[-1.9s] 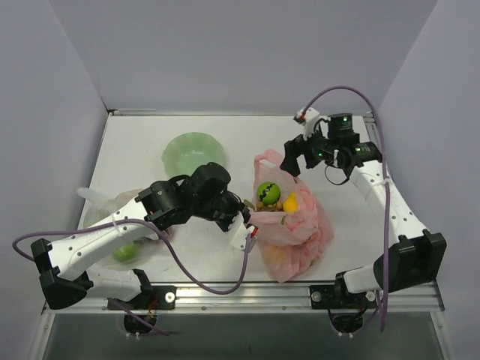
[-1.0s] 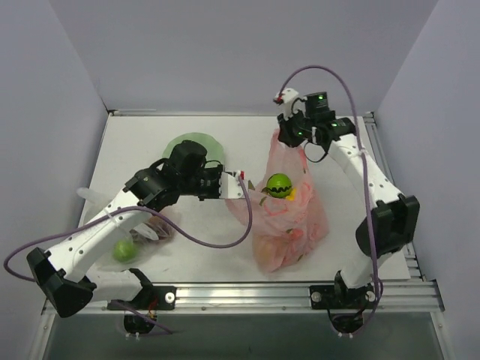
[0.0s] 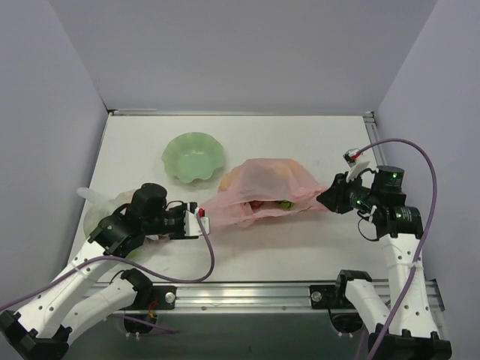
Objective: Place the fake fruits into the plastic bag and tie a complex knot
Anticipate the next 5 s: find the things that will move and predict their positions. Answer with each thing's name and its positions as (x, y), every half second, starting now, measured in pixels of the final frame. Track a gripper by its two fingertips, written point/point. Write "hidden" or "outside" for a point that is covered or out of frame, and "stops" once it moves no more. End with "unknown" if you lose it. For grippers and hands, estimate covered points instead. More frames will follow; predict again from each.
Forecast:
pink peach-print plastic bag: (267, 193) (268, 200) (267, 200) (269, 199) (282, 197) (294, 206) (295, 209) (296, 209) (296, 204) (266, 202) (257, 200)
small green toy watermelon: (283, 201) (286, 201) (286, 200) (285, 199) (299, 198) (312, 208) (315, 211) (315, 211) (316, 213) hidden hidden
brown fake longan bunch: hidden hidden hidden hidden (281, 193) (293, 209) (296, 213) (296, 213) (293, 209) hidden hidden
robot's left gripper: (201, 214)/(202, 227) (192, 202)/(203, 226) (198, 224)/(209, 234) (206, 220)/(214, 228) (198, 169)/(198, 169) (185, 166)/(194, 177) (225, 213)/(229, 234) (252, 214)/(254, 239) (255, 226)/(255, 226) (194, 135)/(194, 135) (189, 149)/(189, 149)
robot's right gripper: (318, 197)/(320, 197) (314, 206)/(333, 195) (315, 209)/(328, 200) (321, 201)/(324, 199) (337, 177)/(339, 176) (335, 174)/(337, 173) (333, 178)/(335, 177) (333, 179)/(335, 178) (334, 180)/(335, 180) (341, 160)/(342, 159) (328, 162)/(330, 161)

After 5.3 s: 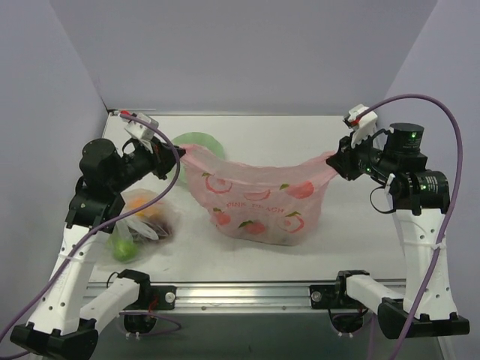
pink peach-print plastic bag: (258, 199) (261, 202) (260, 204) (261, 198) (263, 198) (266, 201) (267, 202) (266, 201) (266, 201) (263, 203) (260, 206)
robot's left gripper: (184, 148)/(184, 149) (192, 132)/(206, 166) (270, 211)/(259, 239) (268, 166)/(266, 192) (267, 168)/(265, 188) (262, 187)/(262, 187) (259, 187)/(259, 187) (258, 187)/(258, 187) (255, 188)/(255, 188) (252, 194)/(252, 194) (255, 199)/(255, 199)
robot's right gripper: (327, 160)/(329, 159) (322, 169)/(324, 167) (323, 175)/(325, 173) (324, 193)/(325, 192) (322, 197)/(324, 195) (314, 209)/(332, 185) (317, 234)/(335, 199) (299, 219)/(312, 188) (315, 200)/(335, 171) (302, 205)/(315, 176) (285, 223)/(289, 190)

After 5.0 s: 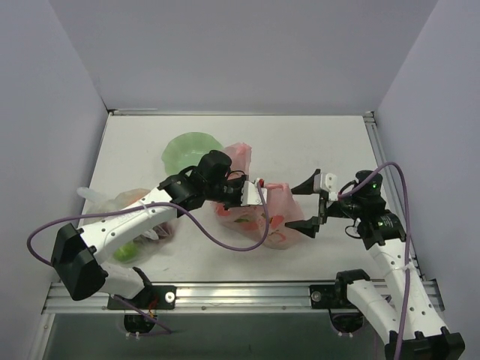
robot's left gripper: (255, 199)/(255, 199) (256, 203)/(256, 203) (254, 205)/(254, 205) (250, 209)/(250, 209) (253, 208)/(253, 208) (255, 216)/(255, 216) (252, 210)/(250, 230) (209, 189)/(222, 218) (223, 191)/(238, 213) (233, 182)/(248, 201) (235, 199)/(235, 199)
robot's right gripper: (285, 224)/(289, 191) (281, 219)/(284, 189) (291, 172)/(292, 171) (281, 205)/(295, 193) (271, 188)/(285, 183) (270, 188)/(271, 188) (269, 194)/(270, 193) (271, 194)/(271, 194) (261, 196)/(262, 195) (245, 203)/(246, 201) (262, 195)/(262, 194)

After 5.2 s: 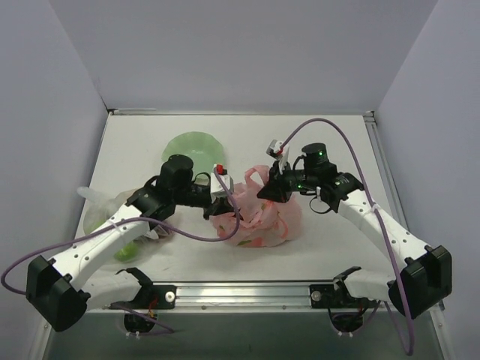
robot's left gripper: (240, 209)/(240, 209) (249, 208)/(249, 208) (250, 208)/(249, 217) (231, 199)/(234, 217) (232, 205)/(242, 227) (240, 196)/(248, 206) (241, 198)/(241, 198) (245, 203)/(245, 203) (247, 203)/(247, 203) (257, 205)/(257, 205) (254, 194)/(254, 194)
robot's right gripper: (257, 196)/(258, 194) (252, 215)/(255, 207) (250, 206)/(251, 205) (252, 207)/(253, 206) (252, 204)/(253, 204) (249, 204)/(249, 203) (254, 191)/(255, 190) (273, 203)/(290, 191) (276, 212)/(280, 208) (257, 198)/(260, 196) (254, 208)/(257, 203)

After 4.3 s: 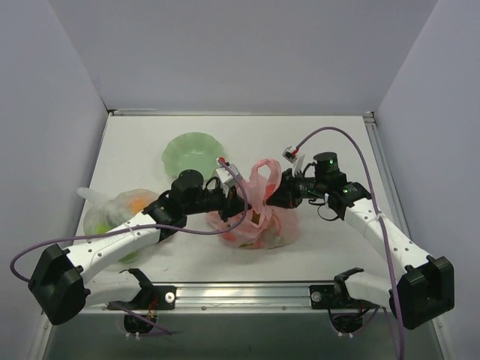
pink peach-print plastic bag: (254, 210) (255, 211) (256, 211) (253, 217) (251, 223) stops
robot's left gripper: (252, 205)/(252, 205) (257, 204)/(257, 204) (253, 196)/(253, 196) (253, 211)/(253, 211) (255, 216)/(255, 216) (255, 213)/(255, 222) (236, 198)/(241, 220) (222, 199)/(231, 217) (211, 209)/(222, 227) (232, 200)/(244, 215) (243, 213)/(243, 213)
robot's right gripper: (267, 202)/(267, 201) (255, 201)/(261, 195) (256, 205)/(256, 204) (257, 207)/(258, 206) (259, 220)/(261, 208) (256, 210)/(257, 209) (258, 210)/(258, 209) (257, 209)/(257, 208) (256, 209)/(256, 208) (251, 213)/(251, 212) (252, 215)/(252, 213)

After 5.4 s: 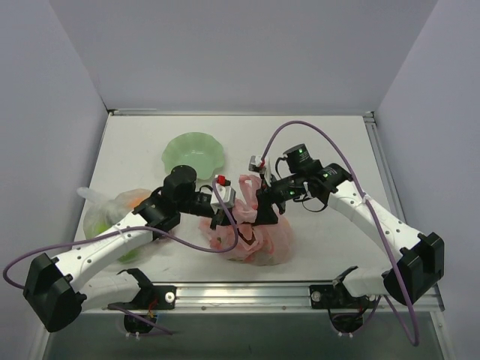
pink peach-print plastic bag: (249, 227) (249, 227) (248, 226) (249, 226) (249, 224) (249, 225) (245, 200) (242, 206) (242, 207) (242, 215) (243, 228)
robot's left gripper: (251, 221)/(251, 221) (256, 210)/(256, 210) (247, 197)/(248, 212) (227, 200)/(232, 221) (207, 210)/(217, 229) (229, 201)/(240, 212) (233, 194)/(233, 194) (236, 200)/(236, 200) (239, 203)/(239, 203) (245, 213)/(245, 213) (250, 215)/(250, 215)
robot's right gripper: (250, 223)/(253, 210) (248, 223)/(248, 212) (248, 216)/(248, 214) (250, 212)/(250, 211) (249, 209)/(250, 208) (245, 207)/(246, 206) (245, 178)/(245, 176) (256, 186)/(265, 171) (270, 206)/(278, 193) (253, 201)/(253, 200) (256, 215)/(257, 202)

